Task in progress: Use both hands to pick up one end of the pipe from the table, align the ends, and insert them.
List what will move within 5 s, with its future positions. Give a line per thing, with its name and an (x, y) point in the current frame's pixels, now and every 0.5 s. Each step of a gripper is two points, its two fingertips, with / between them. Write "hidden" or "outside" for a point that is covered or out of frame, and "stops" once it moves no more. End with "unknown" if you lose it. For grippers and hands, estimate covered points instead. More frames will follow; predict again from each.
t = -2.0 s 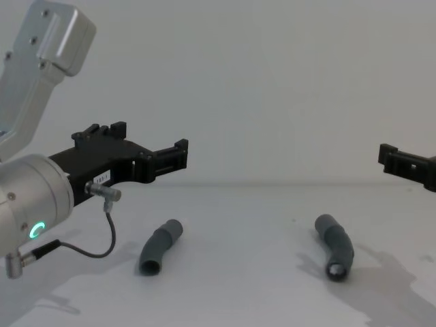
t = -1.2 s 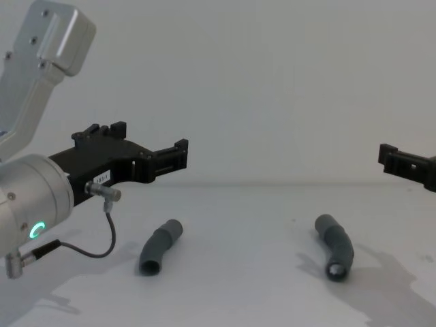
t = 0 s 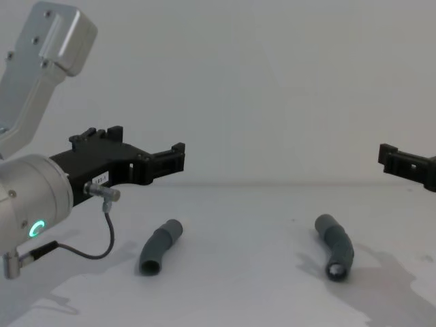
robot's left gripper: (122, 130)/(180, 148) (112, 152)/(170, 169) (117, 189)/(174, 203) (118, 212)/(176, 223) (124, 219)/(182, 227) (134, 220)/(190, 225) (135, 221)/(191, 225) (140, 223)/(195, 226) (138, 226)/(193, 229) (141, 227)/(196, 231) (141, 230)/(196, 234)

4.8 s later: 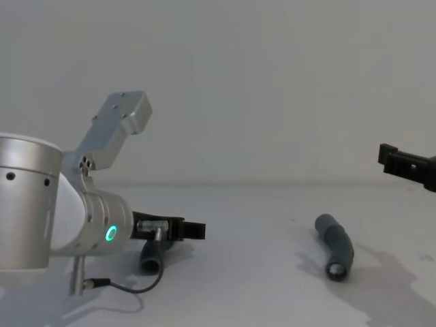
robot's left gripper: (141, 228)/(196, 232) (141, 233)/(196, 237) (154, 236)/(185, 238) (160, 237)/(178, 238) stops
robot's right gripper: (382, 150)/outside (382, 150)/outside (382, 150)/outside (382, 150)/outside (380, 153)/outside (366, 169)/(422, 163) (344, 187)/(394, 176) (341, 201)/(389, 186) (330, 208)/(378, 195) (324, 210)/(373, 200) (326, 213)/(377, 205)

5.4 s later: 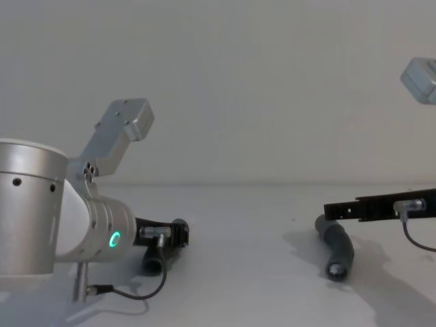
gray corrugated pipe with white connector: (165, 245) (165, 245) (165, 245) (165, 245) (165, 245) (165, 245) (165, 245) (165, 245) (165, 245) (165, 245) (167, 235)
robot's right gripper: (328, 210)/(379, 203) (329, 204)/(382, 196) (325, 204)/(378, 196) (308, 216)/(360, 209) (308, 222)/(360, 213) (310, 233)/(361, 222) (312, 239)/(363, 228) (320, 240)/(355, 232) (331, 237)/(345, 234) stops

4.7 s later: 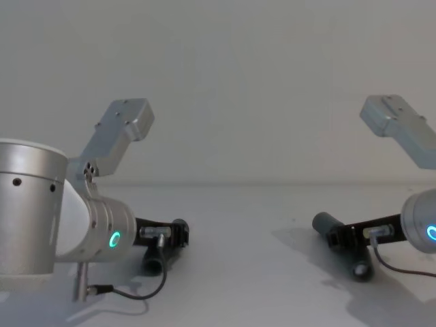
gray corrugated pipe with white connector: (165, 245) (168, 229) (173, 212) (185, 187) (199, 177) (205, 178) (208, 183) (211, 187) (215, 192) (220, 196) (219, 200)
gray corrugated pipe with socket: (346, 245) (341, 240) (337, 235) (336, 224) (341, 222) (350, 224) (361, 215) (367, 209) (366, 207) (365, 206) (369, 201)
robot's left gripper: (160, 237)/(179, 238) (162, 233)/(181, 235) (169, 202)/(186, 205) (185, 177)/(201, 181) (203, 167)/(217, 173) (213, 169)/(224, 177) (216, 176)/(226, 184) (220, 181)/(229, 190) (226, 183)/(235, 193) (229, 189)/(237, 199) (229, 192)/(237, 203)
robot's right gripper: (332, 238)/(345, 235) (330, 238)/(342, 235) (317, 228)/(329, 223) (312, 219)/(321, 211) (313, 220)/(320, 210) (319, 223)/(324, 211) (331, 216)/(335, 203) (335, 209)/(339, 194) (333, 209)/(336, 194) (333, 208)/(336, 193) (338, 203)/(340, 188)

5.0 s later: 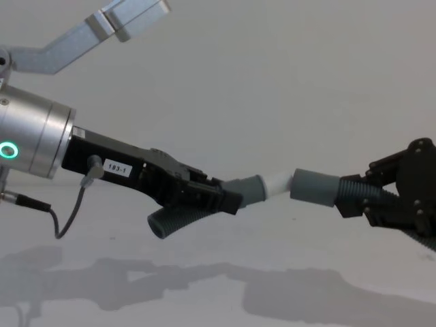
gray corrugated pipe with white connector: (219, 200) (220, 196) (217, 194) (216, 194) (219, 198) (222, 201) (221, 204) (218, 206) (213, 205) (211, 205) (214, 206)
gray corrugated pipe with socket: (369, 201) (372, 199) (371, 206) (370, 209) (370, 208) (369, 206) (367, 204) (364, 202) (363, 205) (362, 210) (359, 198)
robot's left gripper: (229, 192)/(237, 203) (229, 189)/(238, 200) (228, 183)/(237, 193) (226, 187)/(234, 198) (227, 192)/(235, 202) (231, 194)/(239, 205) (233, 197)/(241, 208) (230, 199)/(237, 211) (224, 197)/(230, 209) (225, 198)/(229, 210) (229, 197)/(234, 209)
robot's right gripper: (338, 203)/(340, 188) (341, 201)/(343, 186) (340, 212)/(343, 197) (341, 213)/(344, 198) (342, 211)/(344, 196) (338, 209)/(341, 194) (335, 207)/(338, 192) (332, 203)/(335, 189) (331, 208)/(333, 193) (332, 221)/(331, 204) (327, 205)/(327, 189)

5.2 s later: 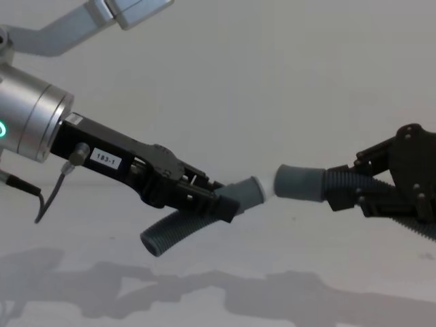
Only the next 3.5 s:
gray corrugated pipe with white connector: (215, 206) (214, 205) (209, 204) (209, 206) (211, 208) (211, 209) (209, 211) (208, 213)
gray corrugated pipe with socket: (358, 193) (362, 188) (362, 191) (363, 191) (365, 189) (364, 183) (361, 188) (358, 191)
robot's left gripper: (231, 198)/(235, 210) (228, 198)/(232, 209) (224, 196)/(227, 208) (225, 198)/(227, 210) (227, 201)/(227, 214) stops
robot's right gripper: (326, 195)/(327, 180) (330, 188)/(332, 174) (332, 194)/(332, 179) (333, 196)/(332, 180) (335, 193)/(334, 178) (334, 188)/(333, 173) (331, 194)/(328, 178) (329, 202)/(326, 186)

